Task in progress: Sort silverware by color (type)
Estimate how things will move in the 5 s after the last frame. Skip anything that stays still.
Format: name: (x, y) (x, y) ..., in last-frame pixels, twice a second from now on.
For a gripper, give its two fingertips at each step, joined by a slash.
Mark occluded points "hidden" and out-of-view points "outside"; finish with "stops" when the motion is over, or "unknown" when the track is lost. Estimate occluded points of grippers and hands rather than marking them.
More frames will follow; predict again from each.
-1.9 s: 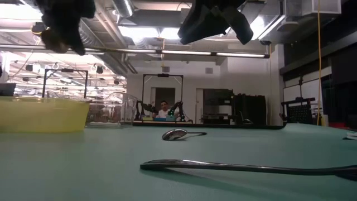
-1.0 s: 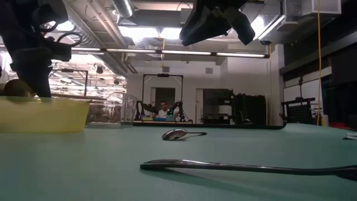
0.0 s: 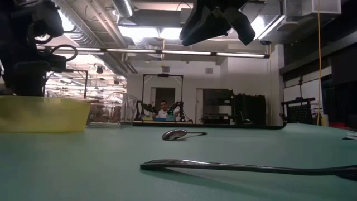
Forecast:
gold spoon: (9, 103) (8, 104) (8, 110) hidden hidden hidden hidden hidden hidden hidden hidden
robot's left gripper: (36, 115)/(37, 115) (36, 115)/(37, 115) (35, 112)/(37, 112) (38, 110)/(39, 110) (40, 105)/(41, 104) (59, 83)/(60, 81) (80, 71)/(81, 68) stops
robot's right gripper: (183, 44)/(181, 39) (183, 44)/(181, 39) (183, 44)/(181, 39) (183, 44)/(181, 39) (183, 44)/(181, 39) (183, 44)/(181, 40) (179, 57)/(176, 54) (188, 78)/(184, 77) (188, 114)/(184, 112) (193, 139)/(188, 136) (194, 141)/(190, 139)

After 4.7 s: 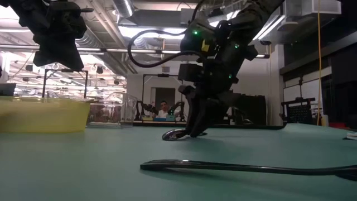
silver spoon: (181, 135) (181, 134) (181, 134) (178, 131) (162, 117) (147, 103) (128, 81) (117, 67) (113, 61) (109, 54) (106, 49)
robot's left gripper: (80, 70)/(82, 68) (80, 70)/(82, 68) (81, 71)/(83, 68) (82, 70)/(83, 68) (82, 70)/(83, 68) (94, 60)/(95, 57) (108, 56)/(109, 52) (111, 62)/(112, 58) (117, 61)/(119, 56) (119, 57)/(121, 52) (120, 55)/(122, 52)
robot's right gripper: (193, 140)/(189, 137) (194, 141)/(191, 140) (193, 141)/(193, 141) (192, 140)/(192, 140) (179, 129)/(179, 129) (161, 112)/(161, 112) (138, 88)/(138, 88) (133, 77)/(133, 77) (128, 67)/(128, 67) (125, 59)/(125, 59) (124, 56)/(124, 56)

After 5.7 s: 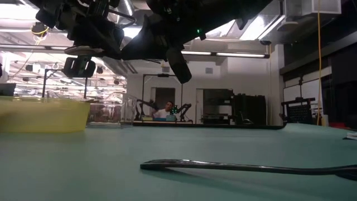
silver spoon: (105, 54) (106, 55) (108, 57) (96, 58) (59, 31) (7, 40) hidden hidden hidden hidden hidden
robot's left gripper: (120, 56)/(120, 55) (121, 55)/(121, 55) (125, 60)/(125, 59) (111, 61)/(111, 61) (54, 28)/(54, 27) outside outside outside outside outside outside
robot's right gripper: (124, 56)/(124, 56) (125, 59)/(124, 53) (146, 67)/(145, 59) (163, 57)/(162, 50) (188, 71)/(186, 66) (191, 83)/(188, 79) stops

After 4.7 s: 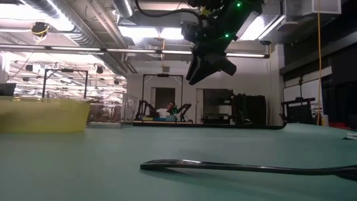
robot's left gripper: outside outside outside outside outside outside (116, 20)/(115, 9) (131, 33)/(130, 26) stops
robot's right gripper: (191, 83)/(188, 80) (191, 83)/(188, 80) (191, 83)/(188, 80) (191, 84)/(189, 80) (196, 87)/(194, 83) (220, 91)/(216, 88) (258, 70)/(253, 69) (302, 63)/(296, 64) (351, 84)/(342, 84) outside outside

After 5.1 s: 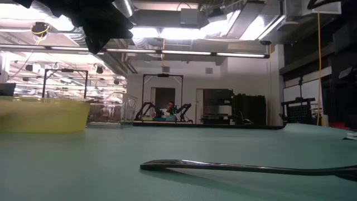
utensil with teal and white handle: (353, 135) (353, 135) (353, 135) (353, 135) (352, 135) (316, 108) (258, 64) (207, 56) (184, 68) (176, 60) (174, 54)
robot's left gripper: (133, 35)/(132, 28) (133, 35)/(132, 28) (133, 35)/(132, 28) (133, 35)/(132, 28) (133, 35)/(132, 28) (133, 36)/(133, 29) (137, 40)/(137, 33) (138, 40)/(139, 34) (151, 43)/(153, 37) (167, 57)/(169, 51) (172, 55)/(174, 48)
robot's right gripper: outside outside outside outside outside outside (268, 70)/(266, 69) (196, 55)/(195, 54) (177, 71)/(176, 69) (172, 64)/(172, 62) (168, 56)/(168, 55)

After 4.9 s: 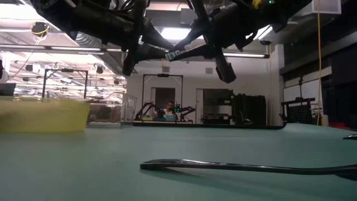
utensil with teal and white handle: (174, 55) (172, 49) (170, 46) (170, 45) (169, 44) (167, 39) (165, 34) (166, 39) (168, 42) (169, 46) (169, 49)
robot's left gripper: (172, 56)/(174, 49) (173, 51)/(175, 45) (174, 50)/(176, 43) (173, 51)/(175, 44) (174, 49)/(176, 42) (175, 47)/(176, 39) (176, 44)/(177, 36) (176, 40)/(177, 38) stops
robot's right gripper: (169, 58)/(168, 56) (165, 50)/(165, 48) (165, 48)/(164, 47) (165, 49)/(165, 48) (165, 48)/(164, 46) (162, 40)/(161, 38) (162, 39)/(161, 37) (162, 40)/(161, 38) (162, 40)/(161, 37) (165, 48)/(162, 41) (166, 51)/(162, 39)

